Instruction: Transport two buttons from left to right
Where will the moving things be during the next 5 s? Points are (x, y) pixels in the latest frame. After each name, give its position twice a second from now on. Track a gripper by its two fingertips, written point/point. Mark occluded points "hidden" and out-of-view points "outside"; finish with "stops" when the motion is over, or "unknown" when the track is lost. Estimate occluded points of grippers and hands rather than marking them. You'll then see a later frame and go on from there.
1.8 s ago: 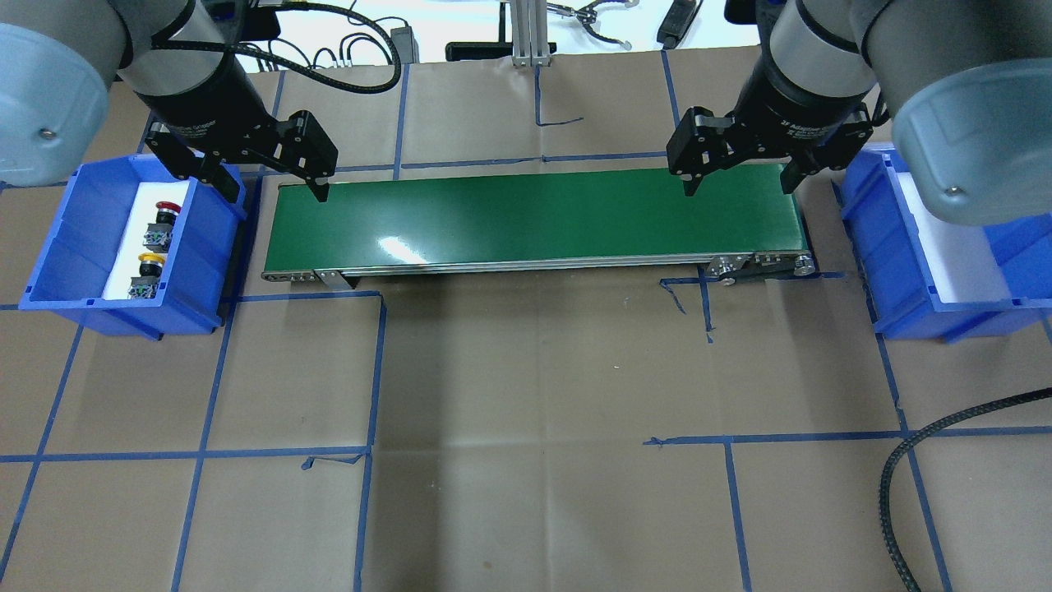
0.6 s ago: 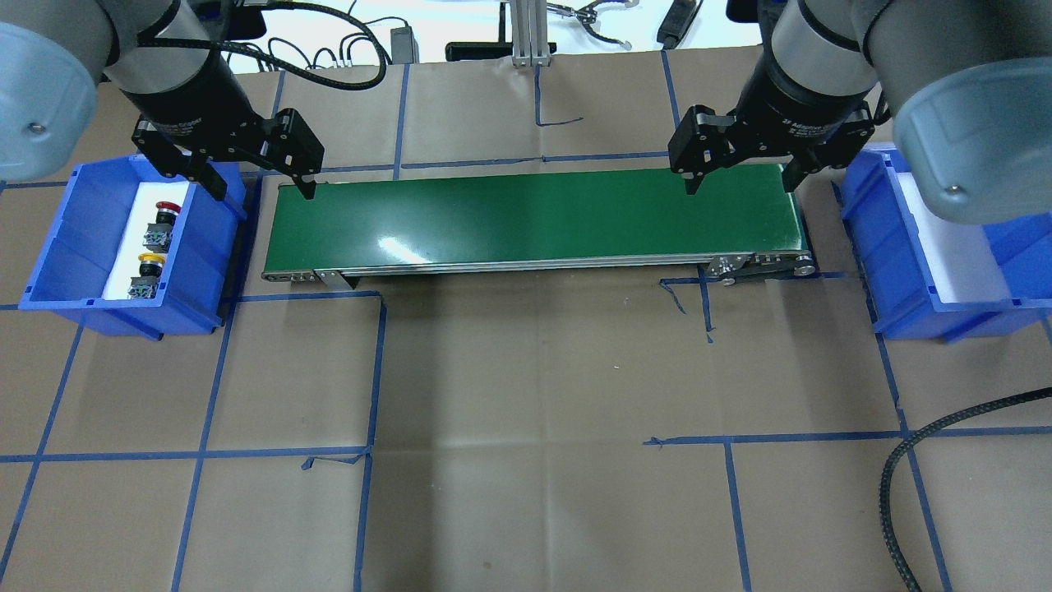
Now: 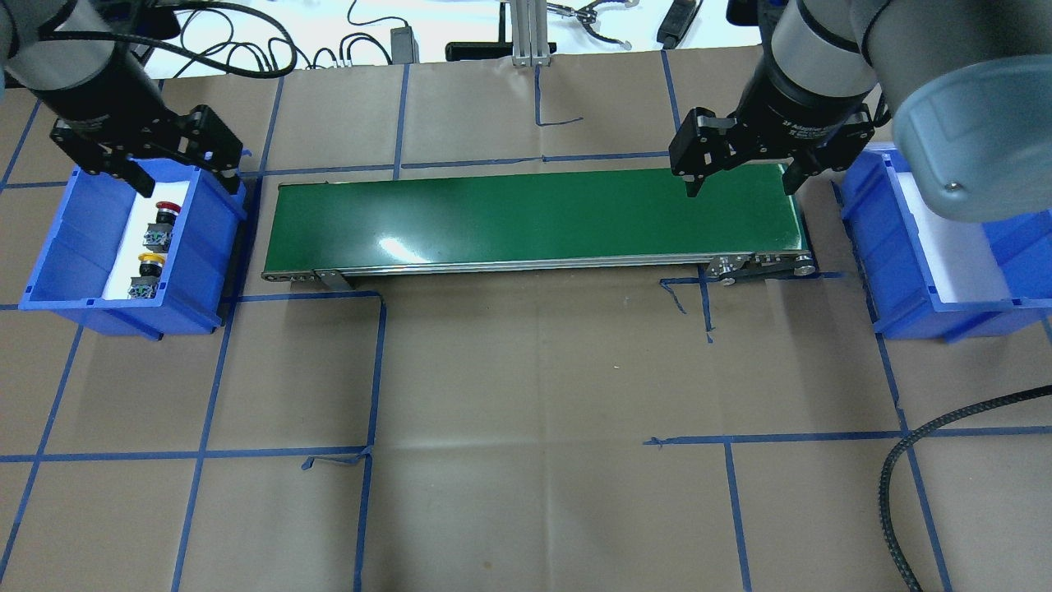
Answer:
yellow-capped push button: (146, 275) (146, 275) (146, 275) (146, 275) (146, 275) (146, 275) (128, 265) (102, 250) (76, 226) (106, 192) (266, 183)
robot's left gripper: (114, 196)/(189, 193) (45, 205)/(113, 202) (68, 217)/(129, 214) (87, 244)/(144, 239) (113, 267)/(168, 262) (130, 279)/(181, 275) (145, 282)/(170, 279) (119, 267)/(144, 264) (57, 224)/(85, 221) (116, 183)/(144, 182) (252, 175)/(280, 173)

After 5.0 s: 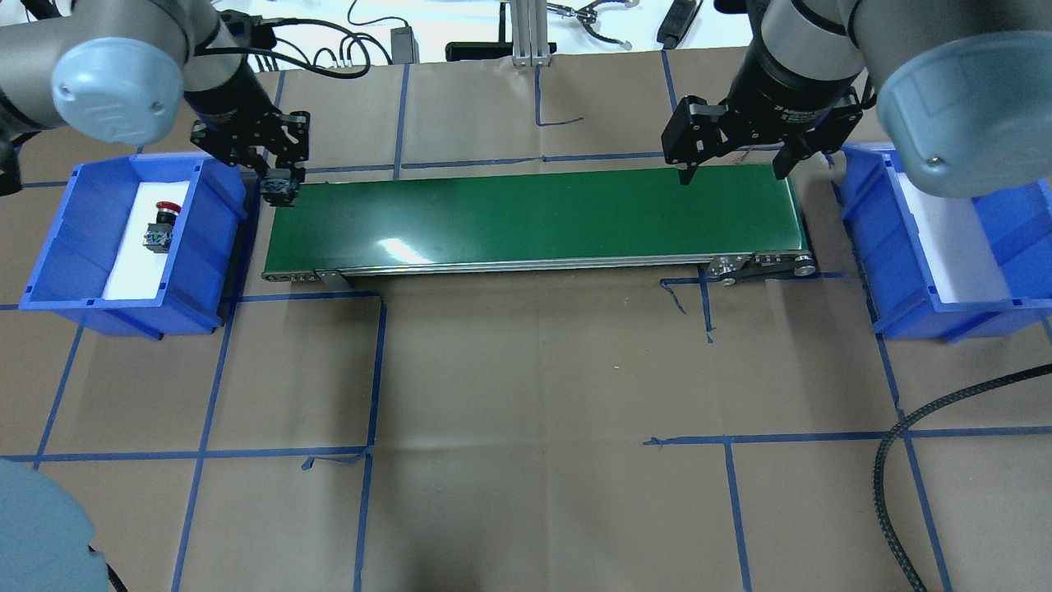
yellow-capped push button: (283, 183) (344, 203) (363, 213) (375, 217) (387, 215) (402, 215) (415, 215) (427, 214) (440, 213) (453, 212) (467, 212)
robot's left gripper: (263, 176)/(291, 174) (337, 198)/(362, 196) (345, 214)/(372, 211) (314, 195)/(373, 188) (276, 182)/(343, 173) (226, 166)/(293, 157) (143, 153)/(209, 148) (76, 166)/(138, 165) (85, 178)/(144, 177) (108, 198)/(164, 197) (129, 219)/(182, 217)

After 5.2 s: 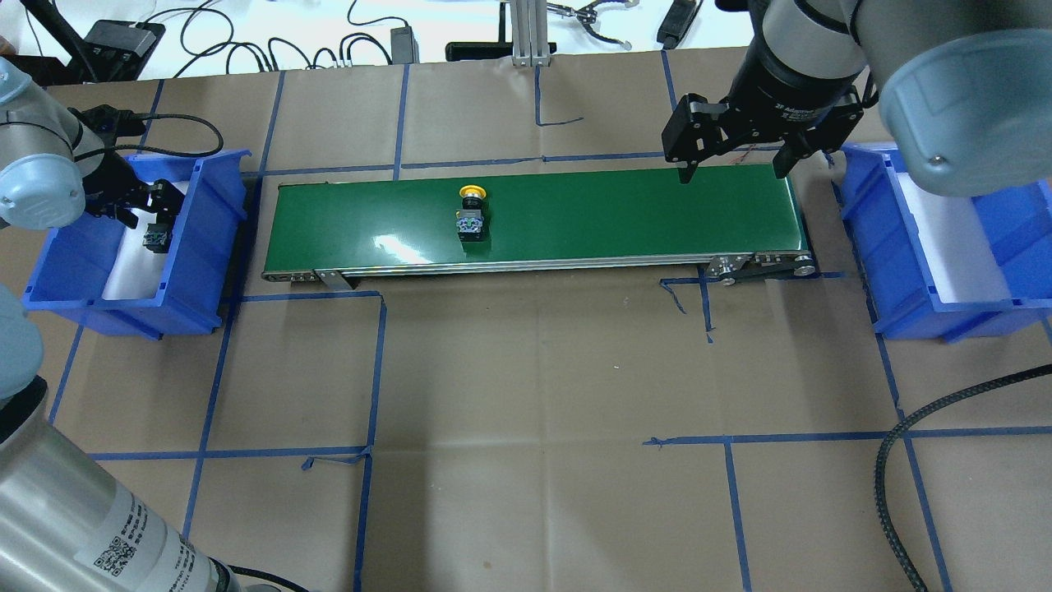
yellow-capped push button: (472, 212) (485, 211) (499, 210) (513, 209) (524, 209) (542, 209) (551, 207) (567, 207) (584, 206) (601, 206) (612, 206)
red-capped push button: (161, 227) (161, 227) (127, 212) (89, 195) (93, 193) (188, 197) (247, 203) (281, 209) (310, 215) (340, 221) (354, 221)
robot's left gripper: (136, 222)/(185, 221) (152, 226)/(180, 225) (133, 212)/(156, 211) (79, 193)/(106, 191) (89, 185)/(116, 183) (176, 193)/(204, 188) (268, 204)/(295, 199) (313, 218)/(337, 213) (320, 220)/(344, 216) (305, 207)/(353, 200) (288, 188)/(350, 182)
robot's right gripper: (686, 174)/(773, 170) (686, 172)/(774, 168) (685, 170)/(773, 166) (686, 173)/(773, 169) (689, 173)/(776, 169) (683, 175)/(768, 171) (679, 169)/(762, 166) (669, 161)/(749, 158) (648, 151)/(717, 149) (626, 163)/(689, 164) (622, 179)/(682, 180)

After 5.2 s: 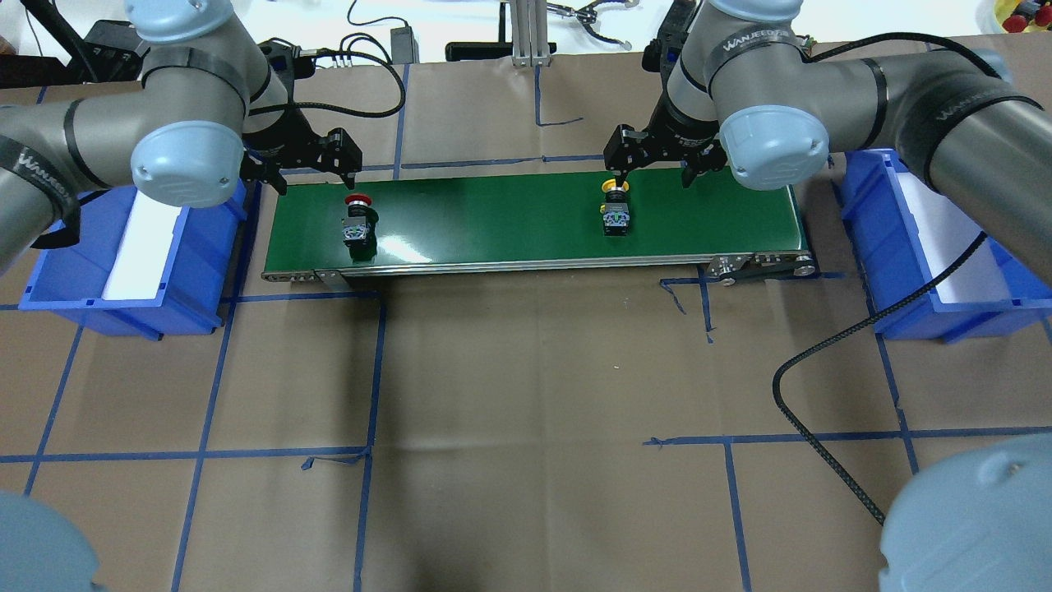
yellow-capped push button: (615, 206) (629, 204) (649, 204) (677, 200) (750, 163) (879, 119) (983, 147) (976, 213) (961, 255) (957, 273) (953, 278)
red-capped push button: (357, 220) (371, 220) (388, 220) (405, 219) (419, 218) (435, 217) (449, 215) (466, 215) (482, 214) (494, 214) (508, 213)
robot's left gripper: (281, 184)/(346, 179) (254, 190)/(329, 185) (247, 198)/(324, 194) (244, 194)/(322, 190) stops
robot's right gripper: (620, 182)/(680, 183) (623, 191)/(681, 193) (626, 199)/(681, 200) (658, 202)/(688, 201) (724, 150)/(753, 148) (869, 108)/(901, 104) (963, 149)/(994, 143) (954, 208)/(981, 203) (935, 248)/(960, 244) (935, 277)/(960, 273) (929, 284)/(959, 279)

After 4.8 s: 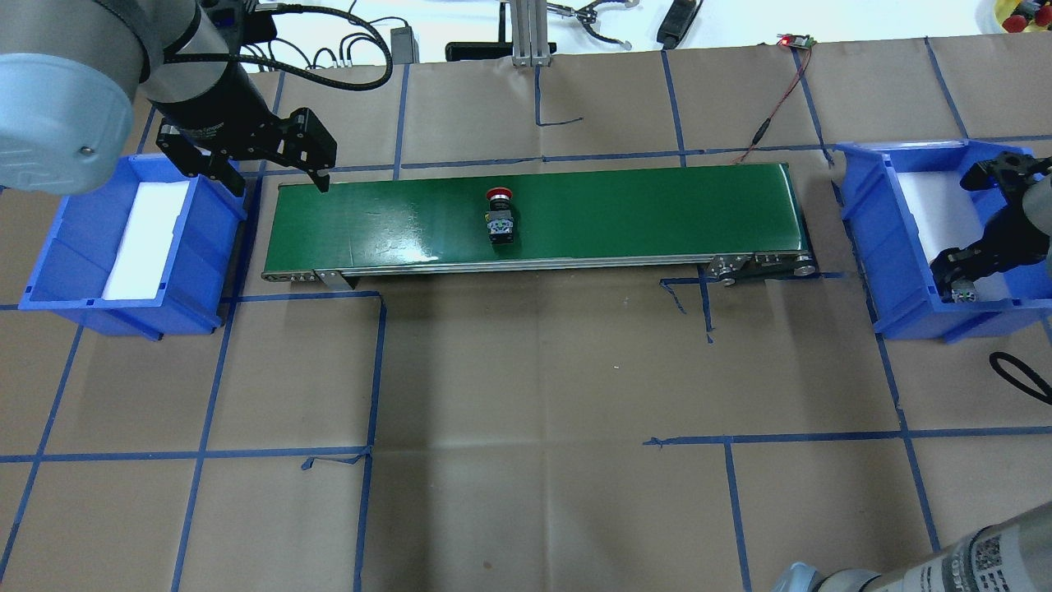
red-capped push button: (500, 214) (517, 213) (533, 212) (548, 211) (562, 211) (576, 209) (591, 209) (606, 209) (619, 209) (632, 209) (651, 209)
robot's right gripper: (932, 285)/(957, 281) (929, 277)/(975, 270) (950, 235)/(1012, 232) (932, 131)/(1005, 126) (813, 90)/(887, 86) (698, 112)/(772, 110) (681, 133)/(753, 130) (663, 150)/(731, 147) (651, 167)/(714, 169) (630, 182)/(691, 186) (624, 206)/(683, 211)

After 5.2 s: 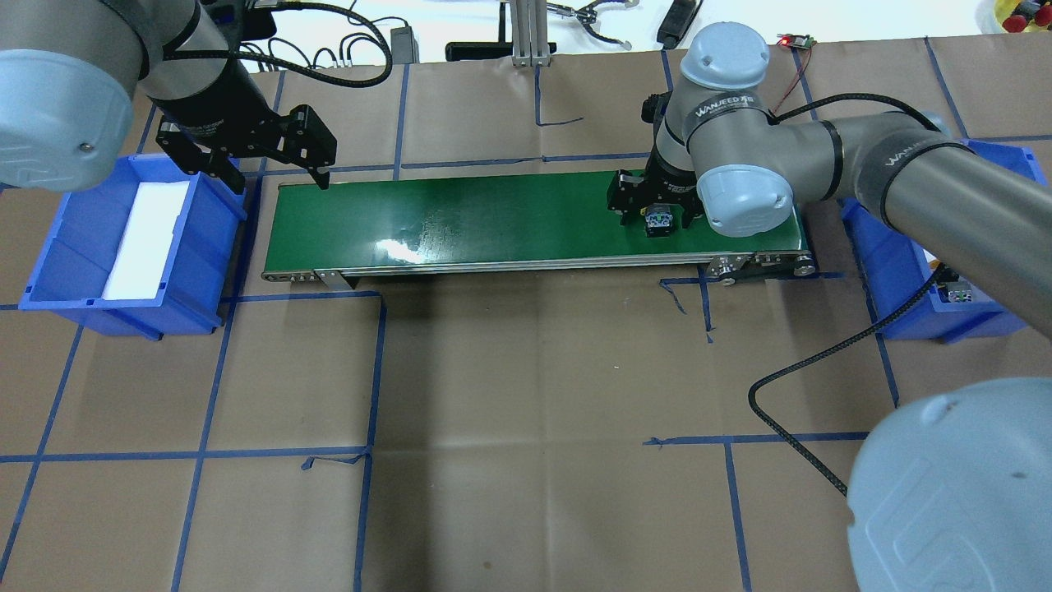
red-capped push button: (657, 209) (679, 200) (767, 144) (873, 117) (948, 119) (950, 157) (940, 193) (932, 208) stops
robot's right gripper: (626, 216)/(683, 220) (658, 216)/(685, 216) (744, 157)/(773, 157) (883, 99)/(915, 95) (945, 144)/(972, 139) (940, 189)/(966, 185) (930, 218)/(955, 215) (922, 226)/(947, 224) (907, 200)/(961, 196) (933, 167)/(995, 163) (881, 109)/(956, 116)

